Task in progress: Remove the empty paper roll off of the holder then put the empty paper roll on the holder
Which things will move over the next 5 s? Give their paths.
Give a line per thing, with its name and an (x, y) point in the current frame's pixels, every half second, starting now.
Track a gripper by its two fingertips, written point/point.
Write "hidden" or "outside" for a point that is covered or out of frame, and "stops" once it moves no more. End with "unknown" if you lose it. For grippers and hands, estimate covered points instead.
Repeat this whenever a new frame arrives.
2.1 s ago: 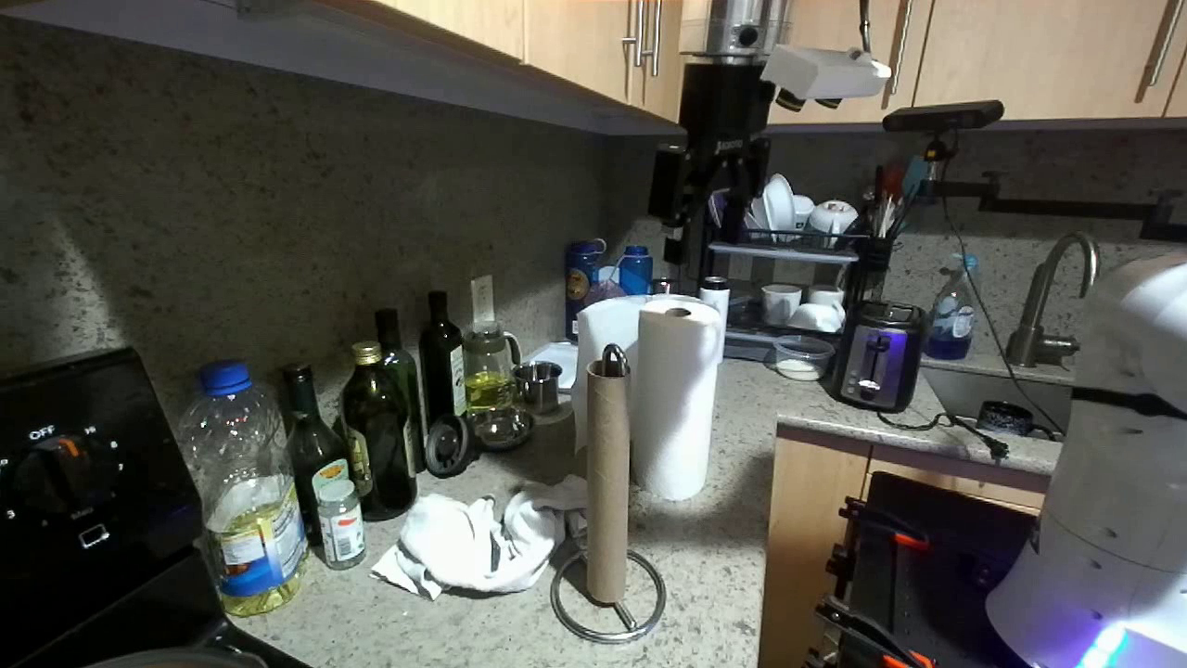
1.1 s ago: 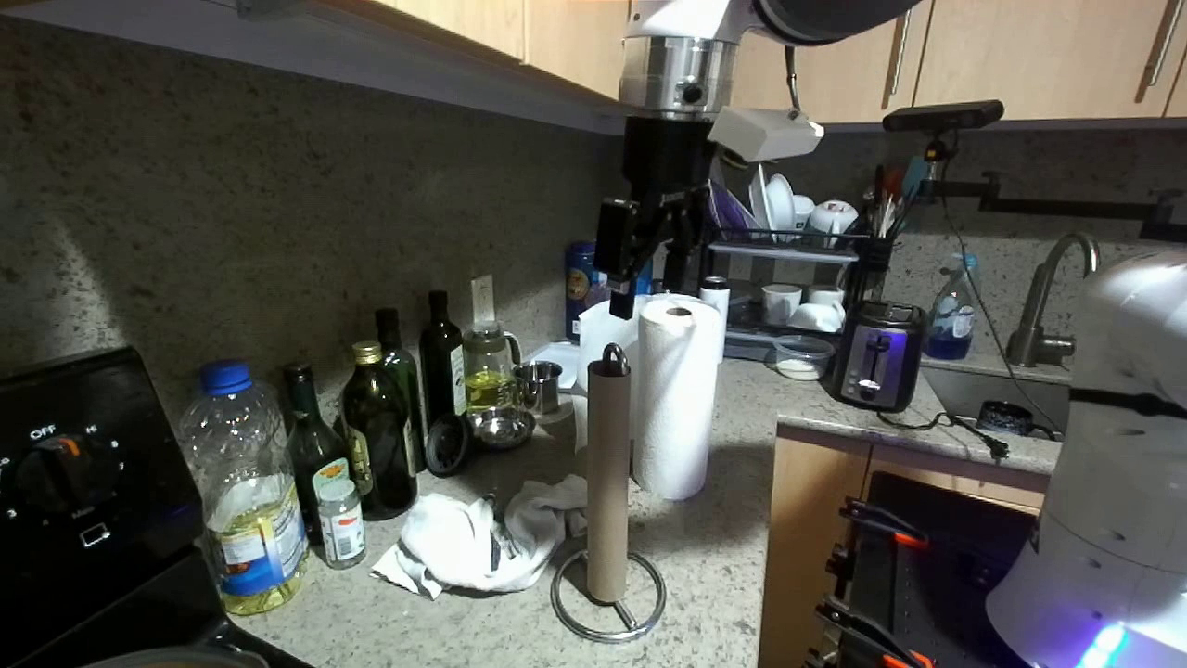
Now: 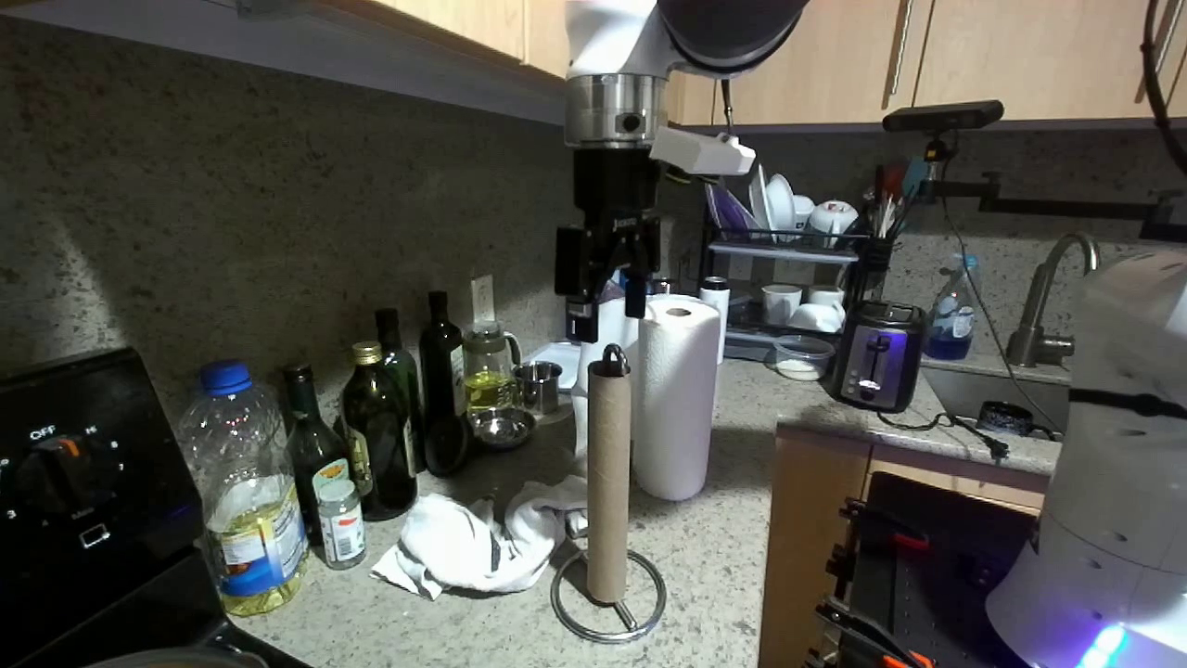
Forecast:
empty cardboard paper roll: (608, 481) (608, 481) (608, 481) (608, 481) (608, 481) (608, 472) (606, 462) (593, 423) (582, 371) (574, 318) (570, 271)
metal paper towel holder: (608, 508) (608, 508) (608, 508) (608, 508) (608, 508) (608, 506) (606, 505) (595, 495) (590, 486) stops
gripper: (629, 317)/(586, 338) (636, 330)/(597, 355) (633, 352)/(600, 381) (631, 375)/(603, 405) (627, 388)/(609, 408) (624, 374)/(608, 389) (619, 365)/(605, 377) (601, 331)/(588, 342) (583, 273)/(570, 283) (568, 217)/(554, 224) (556, 160)/(543, 165)

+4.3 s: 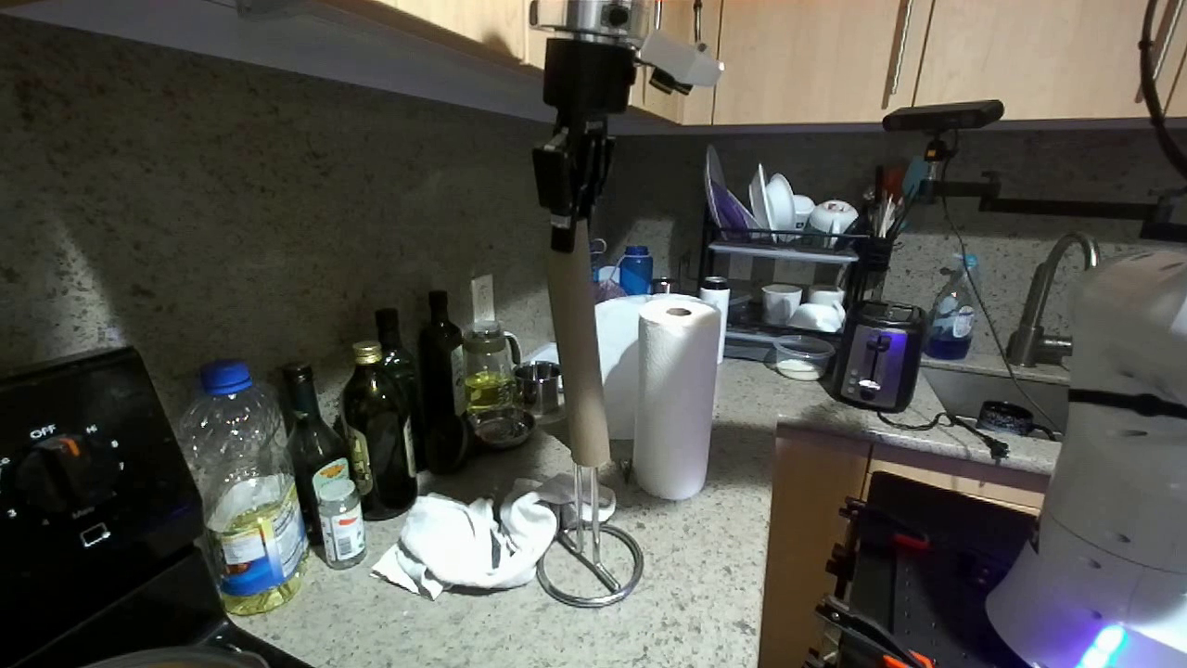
empty cardboard paper roll: (577, 340) (572, 293) (567, 246) (561, 199) (553, 161) (550, 152) (556, 194) (579, 274) (596, 328) (597, 338) (591, 348)
gripper: (574, 241)/(560, 250) (561, 187)/(547, 193) (551, 135)/(542, 138) (548, 81)/(536, 84) (538, 33)/(527, 35) (540, 10)/(531, 10) (544, 40)/(534, 36) (561, 138)/(553, 138) (573, 207)/(567, 210) stops

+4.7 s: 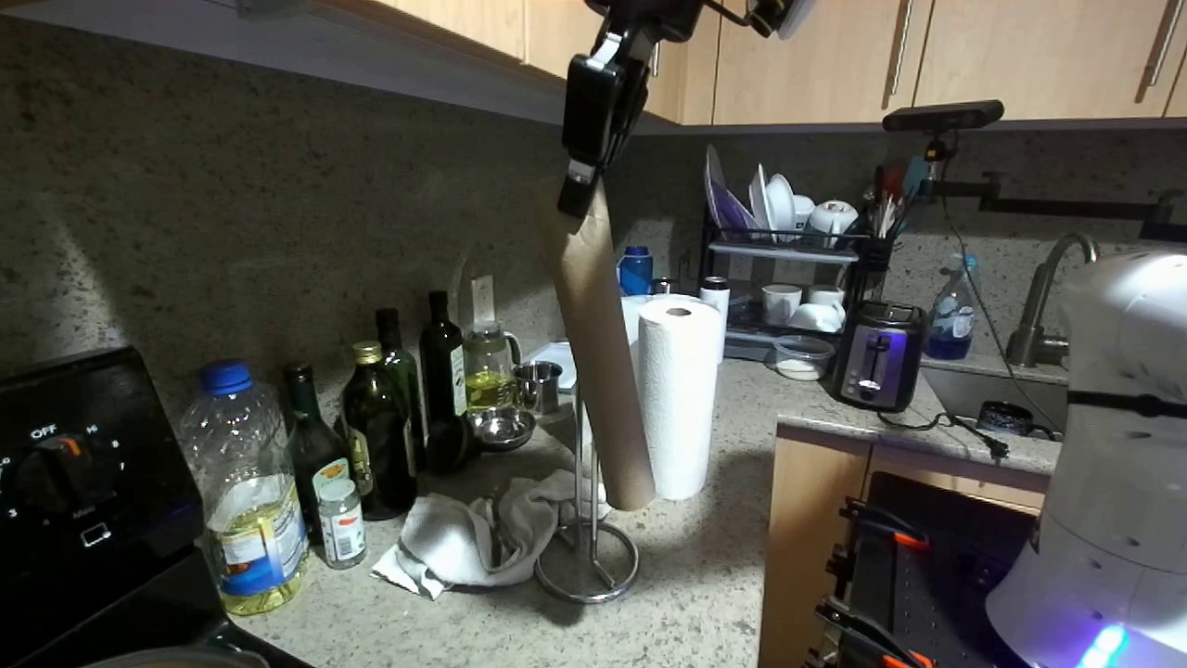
empty cardboard paper roll: (597, 338) (586, 357) (575, 375) (565, 415) (556, 495) (556, 522) (532, 525) (520, 527) stops
gripper: (572, 208)/(567, 210) (573, 209)/(567, 212) (563, 215)/(554, 220) (547, 268)/(536, 275) (547, 338)/(536, 353) (556, 377)/(546, 400) (528, 382)/(516, 406) (522, 396)/(507, 426) (523, 412)/(507, 445) (525, 417)/(507, 455) (518, 393)/(496, 441)

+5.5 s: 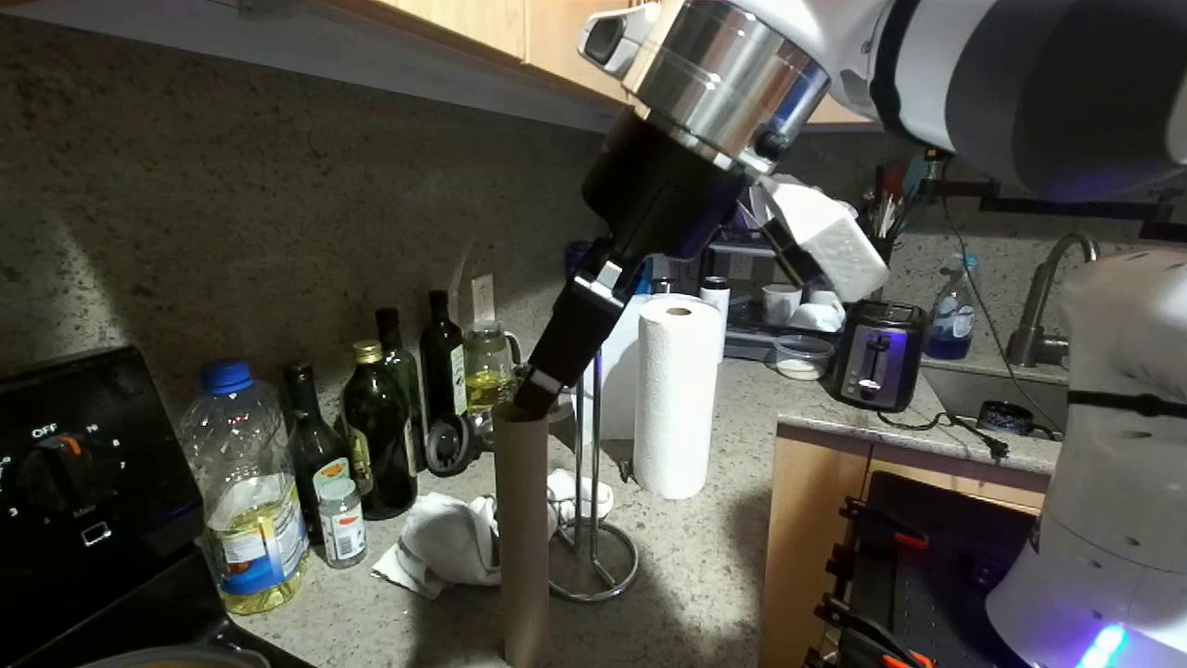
gripper: (551, 356)/(526, 403) (613, 285)/(583, 338) (658, 252)/(630, 297) (675, 256)/(647, 296) (659, 264)/(623, 295) (612, 308)/(570, 339) (579, 358)/(536, 396) (555, 381)/(514, 416) (541, 367)/(505, 390) (545, 363)/(510, 382) (546, 376)/(513, 395)

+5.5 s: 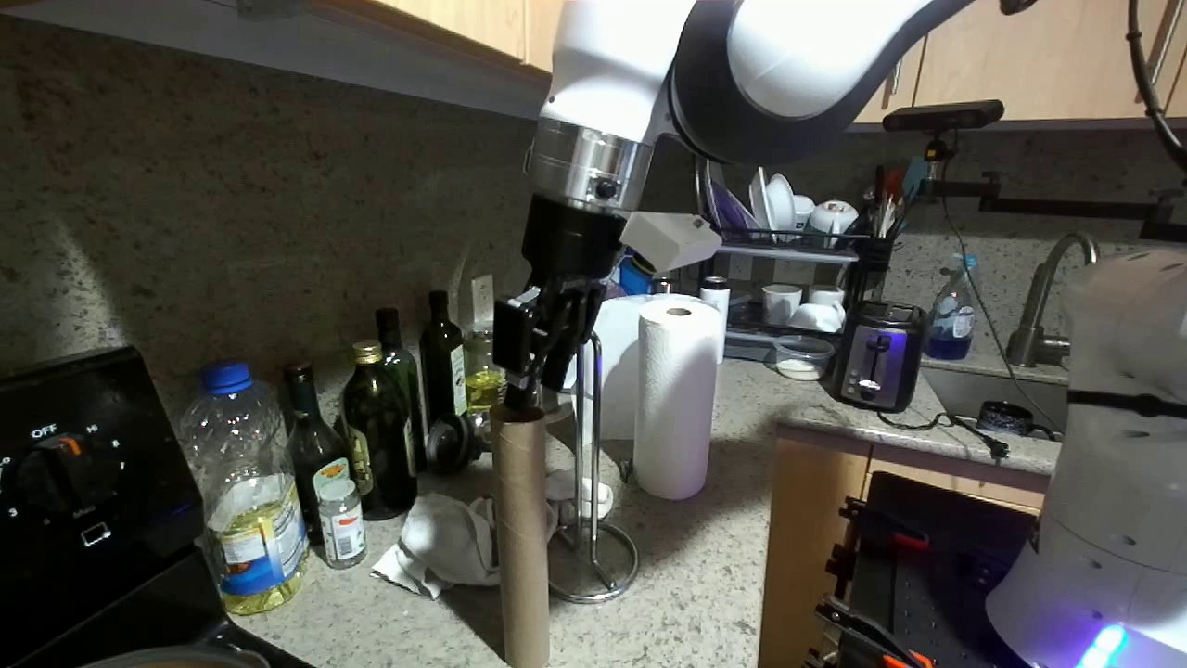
empty cardboard paper roll: (523, 534) (523, 534) (508, 533) (491, 525) (508, 437) (522, 371) (530, 306) (550, 244) (569, 195) (591, 158) (615, 132)
gripper: (547, 386)/(515, 405) (536, 395)/(510, 410) (523, 407)/(522, 408) (507, 380)/(506, 381) (524, 298)/(523, 298) (539, 230)/(538, 230) (561, 161)/(561, 162) (590, 99)/(589, 99) (612, 47)/(612, 47) outside outside

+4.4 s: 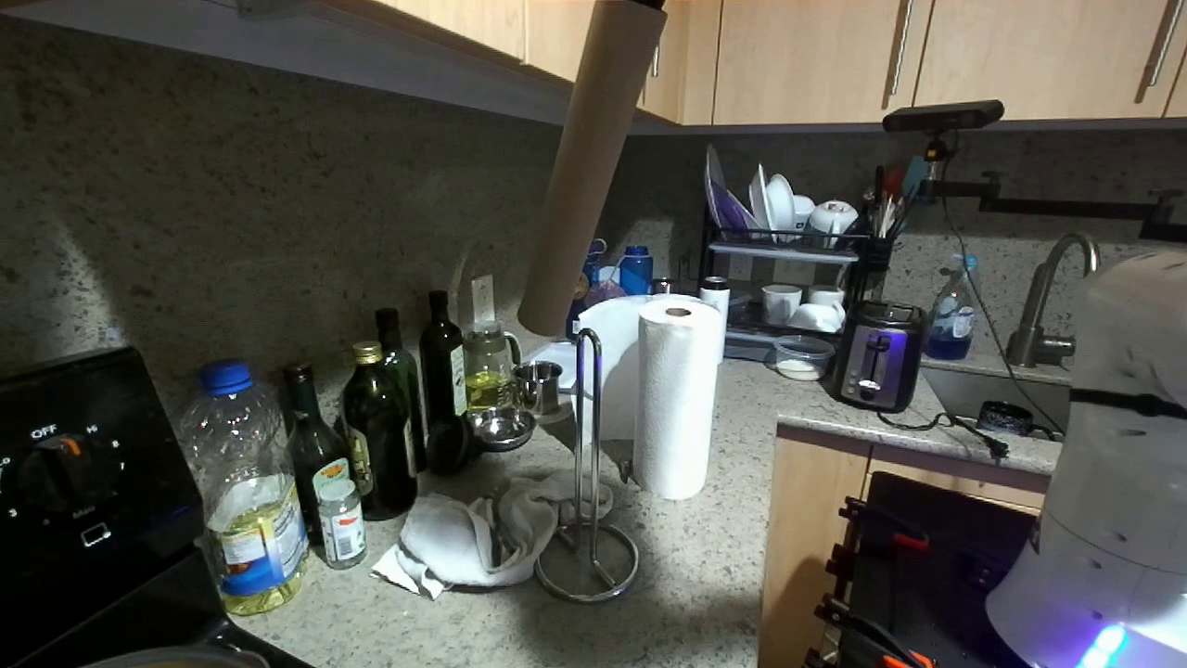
empty cardboard paper roll: (586, 163) (612, 135) (620, 128) (627, 137) (629, 154) (627, 173) (623, 186) (623, 193) (618, 213) (611, 236) (607, 246)
gripper: (635, 7)/(635, 7) outside outside outside (672, 6)/(671, 6) (663, 29)/(662, 29) (657, 43)/(656, 43) (655, 52)/(654, 52) (647, 79)/(647, 79) (641, 108)/(640, 108) (636, 122)/(636, 122)

